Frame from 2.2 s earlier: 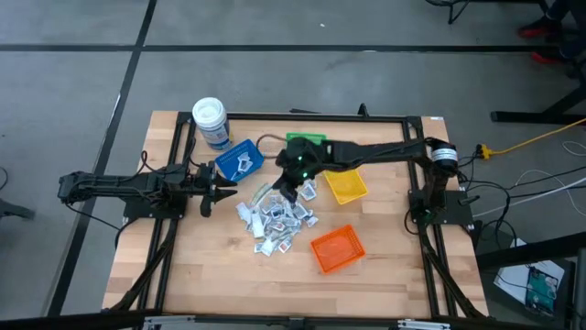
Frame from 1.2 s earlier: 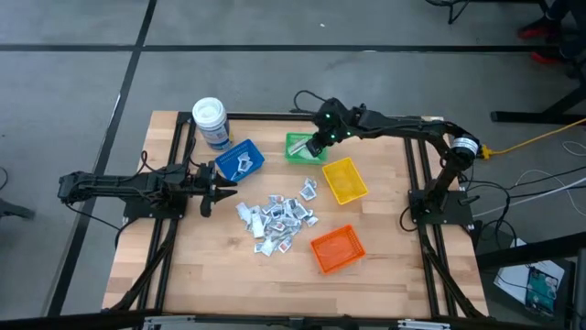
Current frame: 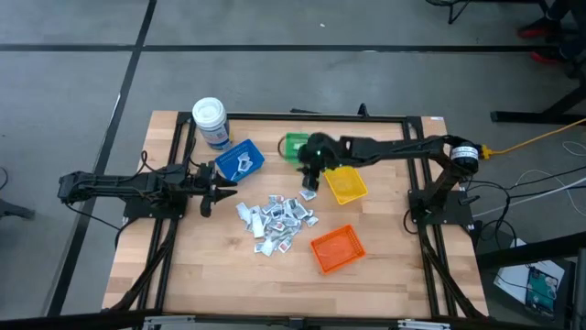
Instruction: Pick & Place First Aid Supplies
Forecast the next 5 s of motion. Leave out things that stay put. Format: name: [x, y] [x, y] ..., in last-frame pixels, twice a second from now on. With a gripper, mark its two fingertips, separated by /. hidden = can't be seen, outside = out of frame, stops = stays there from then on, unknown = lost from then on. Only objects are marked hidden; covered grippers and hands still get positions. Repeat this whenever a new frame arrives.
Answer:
square wipe packet: [308, 192] hidden [308, 192] [308, 192] [308, 192] [308, 192] hidden hidden [312, 183] [328, 184] [340, 185]
robot's right gripper: [298, 168]/[300, 161] [301, 201]/[299, 193] [309, 208]/[306, 200] [308, 204]/[306, 196] [307, 200]/[305, 193] [306, 198]/[305, 195] [301, 198]/[301, 198] [285, 193]/[285, 193] [298, 180]/[298, 180] [330, 179]/[330, 179] [339, 177]/[340, 176]

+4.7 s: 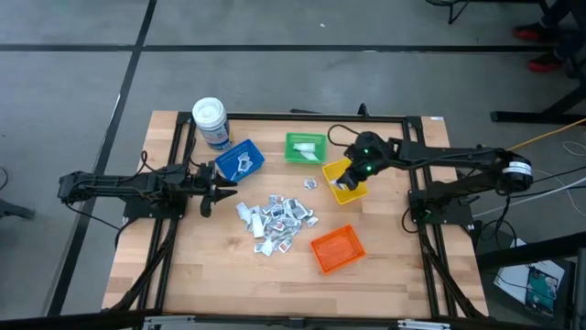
small blue-and-white packet: [310, 183] [310, 183] [310, 183] [310, 183] [310, 183] hidden hidden hidden [285, 188] [261, 171] [242, 157]
robot's right gripper: [337, 180]/[337, 180] [340, 174]/[341, 173] [331, 174]/[332, 169] [323, 181]/[323, 175] [315, 190]/[314, 183] [316, 187]/[314, 181] [314, 186]/[313, 182] [311, 192]/[311, 191] [286, 193]/[286, 193] [258, 174]/[258, 173] [244, 155]/[245, 154]

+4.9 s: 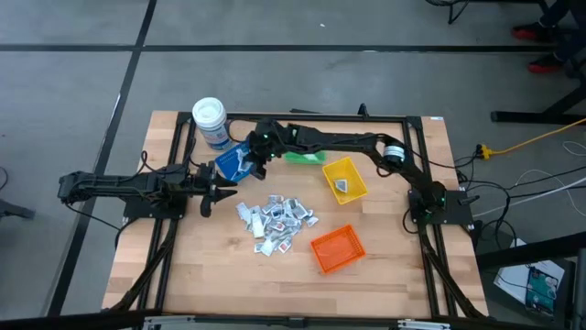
wide white bandage packet: [257, 225] [257, 225] [257, 225] [257, 225] [257, 225] [257, 225] [257, 225] [258, 225] [258, 223] [255, 213] [263, 200]
robot's right gripper: [245, 157]/[245, 156] [244, 155]/[245, 153] [249, 174]/[252, 167] [259, 191]/[259, 183] [263, 213]/[262, 205] [257, 216]/[256, 207] [258, 217]/[257, 207] [257, 221]/[256, 214] [258, 217]/[258, 216] [251, 199]/[251, 199] [258, 185]/[258, 185]

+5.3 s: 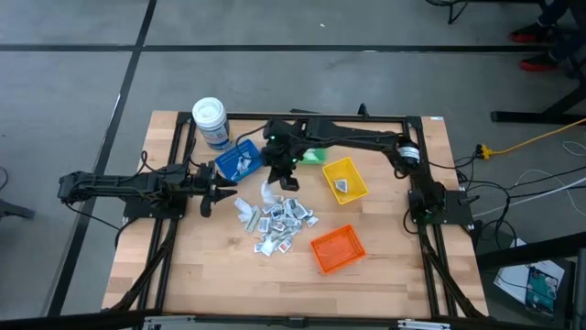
wide white bandage packet: [267, 192] [287, 181] [308, 143] [301, 142] [299, 146] [304, 149] stops
robot's right gripper: [270, 181]/[270, 181] [291, 170]/[291, 170] [318, 133]/[318, 133] [313, 131]/[313, 131] [308, 141]/[310, 140] [297, 156]/[302, 154] [287, 185]/[288, 179] [285, 207]/[284, 198] [277, 233]/[274, 224] [276, 234]/[274, 226] [277, 240]/[274, 232]

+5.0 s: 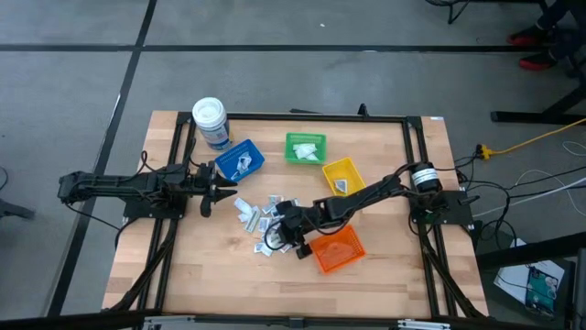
thin translucent bandage packet: [274, 238] [274, 238] [273, 235] [272, 213] [272, 191] [285, 158] [297, 137] [304, 137] [306, 141] [305, 149] hidden
robot's right gripper: [277, 240]/[274, 232] [277, 237]/[275, 232] [276, 235]/[276, 235] [274, 220]/[274, 220] [273, 192]/[273, 191] [283, 150]/[283, 150] [302, 135]/[302, 134] [308, 138]/[308, 138] [308, 142]/[309, 139] [302, 143]/[307, 134] [288, 155]/[290, 143]

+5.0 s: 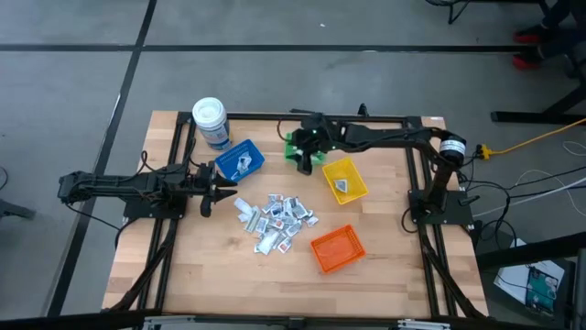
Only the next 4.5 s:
robot's right gripper: [288, 155]/[290, 143] [284, 188]/[283, 174] [295, 214]/[291, 201] [301, 219]/[297, 207] [300, 220]/[298, 207] [298, 212]/[298, 206] [298, 210]/[298, 209] [295, 216]/[295, 207] [295, 212]/[296, 203] [295, 208]/[295, 206]

